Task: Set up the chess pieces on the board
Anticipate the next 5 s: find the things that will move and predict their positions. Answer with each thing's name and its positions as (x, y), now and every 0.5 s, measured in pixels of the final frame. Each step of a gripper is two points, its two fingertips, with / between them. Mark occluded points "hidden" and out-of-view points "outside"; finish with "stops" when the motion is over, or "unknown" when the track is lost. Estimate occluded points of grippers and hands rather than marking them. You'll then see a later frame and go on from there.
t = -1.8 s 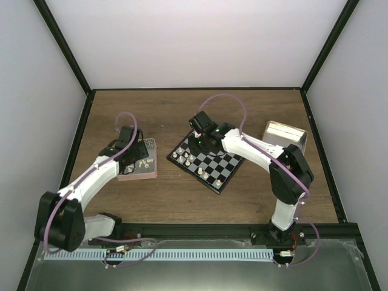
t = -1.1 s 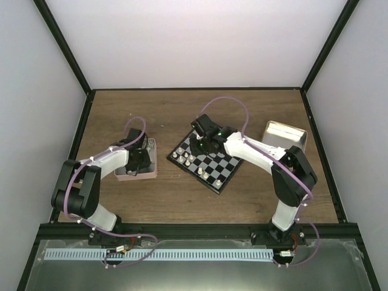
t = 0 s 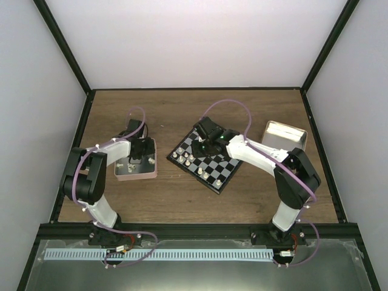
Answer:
white chess pawn: hidden (146, 158) (146, 158) hidden (161, 152) (177, 144) (187, 141) (188, 140) (191, 142) (202, 147) hidden
robot's left gripper: (147, 152)/(153, 149) (149, 149)/(152, 147) (146, 150)/(150, 148) (146, 151)/(148, 150) (157, 149)/(159, 147) (178, 141)/(178, 139) (187, 141)/(187, 138) (188, 140)/(188, 138) (188, 143)/(188, 138) (180, 148)/(183, 139) (168, 134)/(177, 130)
robot's right gripper: (193, 150)/(199, 150) (193, 151)/(199, 150) (192, 151)/(198, 150) (191, 151)/(197, 150) (176, 152)/(182, 151) (179, 148)/(186, 147) (185, 139)/(190, 140) (187, 143)/(191, 143) (188, 143)/(189, 143) (209, 154)/(210, 154) (205, 159)/(206, 159)

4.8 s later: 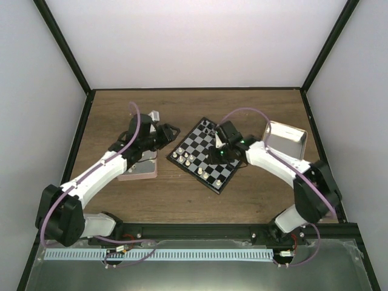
robot's left gripper: (172, 136)/(180, 130) (166, 136)/(175, 133) (166, 137)/(175, 134) (166, 138)/(175, 135) (166, 138)/(174, 135) (153, 140)/(163, 136) (135, 157)/(147, 150) (133, 159)/(144, 155) (135, 158)/(143, 156) (139, 158)/(145, 156) (141, 159)/(144, 158)
robot's right gripper: (209, 159)/(210, 159) (199, 159)/(200, 159) (197, 163)/(201, 162) (197, 163)/(199, 163) (196, 160)/(199, 160) (194, 159)/(199, 158) (197, 145)/(206, 145) (200, 147)/(210, 147) stops

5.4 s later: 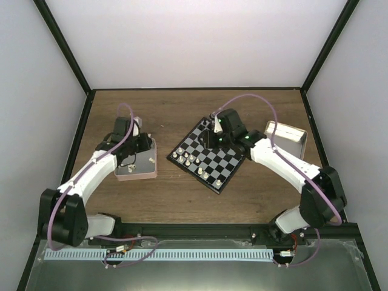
tall white chess piece: (149, 136) (181, 132) (184, 138) (186, 142) (194, 141) hidden hidden hidden hidden hidden hidden
robot's left gripper: (148, 141)/(151, 141) (180, 137)/(181, 138) (185, 143)/(186, 144) (184, 143)/(186, 145) (178, 139)/(186, 144) (159, 128)/(172, 131) (153, 127)/(167, 129) stops
robot's right gripper: (198, 139)/(207, 138) (189, 129)/(198, 125) (184, 135)/(188, 133) (185, 139)/(186, 138) (192, 134)/(194, 134) (196, 147)/(197, 146) (190, 159)/(191, 158) (190, 165)/(192, 164) stops

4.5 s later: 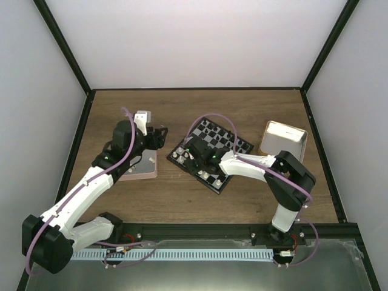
robot's left gripper: (154, 128)/(167, 129) (153, 128)/(167, 129) (140, 133)/(157, 129) (137, 157)/(149, 151) (137, 158)/(149, 152) (138, 158)/(150, 152) (138, 159)/(150, 153) (138, 160)/(150, 154) (144, 160)/(152, 156) (145, 160)/(153, 156) (148, 161)/(154, 158)
robot's right gripper: (189, 162)/(190, 161) (188, 163)/(192, 161) (187, 159)/(195, 155) (187, 158)/(194, 155) (189, 162)/(193, 161) (191, 163)/(192, 162) (192, 164)/(194, 163) (191, 165)/(196, 163) (190, 160)/(196, 157) stops

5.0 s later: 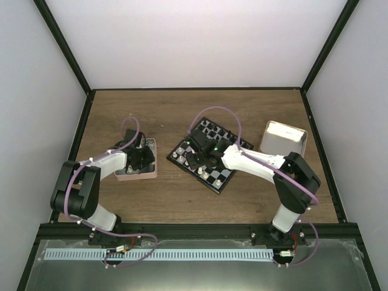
white chess knight: (152, 162) (151, 162) (154, 151) (163, 148) (166, 148) (167, 150) (167, 150) hidden hidden hidden hidden
robot's left gripper: (149, 161)/(154, 158) (148, 161)/(150, 160) (147, 149)/(149, 147) (163, 147)/(164, 145) (167, 148)/(167, 146) (167, 149)/(167, 146) (167, 150)/(167, 148) (166, 154)/(167, 144) (156, 141)/(163, 133) (150, 140)/(160, 134) (151, 142)/(161, 135)
robot's right gripper: (190, 159)/(196, 156) (188, 158)/(194, 155) (175, 152)/(185, 151) (166, 148)/(175, 149) (164, 145)/(169, 146) (165, 145)/(170, 146) (168, 149)/(171, 150) (171, 150)/(172, 150) (206, 161)/(207, 161) (215, 179)/(216, 179) (212, 177)/(213, 177)

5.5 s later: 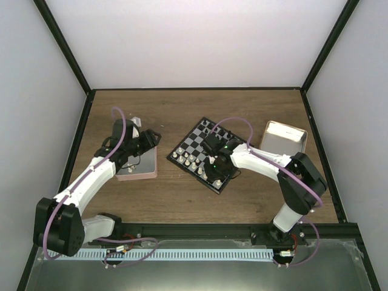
white chess pawn: (198, 160) (198, 160) (198, 160) (198, 160) (198, 160) (198, 160) (198, 160) (198, 160) (198, 159) (199, 154) (200, 148)
tall white chess piece: (194, 165) (194, 165) (194, 165) (194, 165) (194, 165) (194, 165) (194, 165) (194, 165) (194, 164) (194, 159) (195, 153)
white chess knight: hidden hidden hidden (212, 179) (212, 179) (212, 179) (212, 179) (212, 179) (211, 178) (209, 173) (208, 169)
pink metal tin: (136, 159) (136, 159) (136, 159) (136, 159) (136, 159) (136, 160) (136, 160) (136, 159) (137, 158) (140, 152) (143, 146)
black and grey chessboard: (210, 155) (210, 155) (210, 155) (210, 155) (210, 155) (210, 155) (210, 155) (210, 155) (211, 154) (213, 151) (215, 147)
robot's left gripper: (151, 142)/(161, 136) (150, 143)/(160, 137) (133, 139)/(149, 131) (132, 127)/(147, 133) (135, 139)/(146, 150) (135, 135)/(144, 145) (131, 138)/(135, 142) (127, 137)/(133, 141) (131, 138)/(135, 141) (128, 140)/(129, 140) (125, 142)/(125, 142)
robot's right gripper: (210, 178)/(214, 177) (210, 178)/(212, 177) (207, 165)/(215, 163) (209, 154)/(219, 152) stops

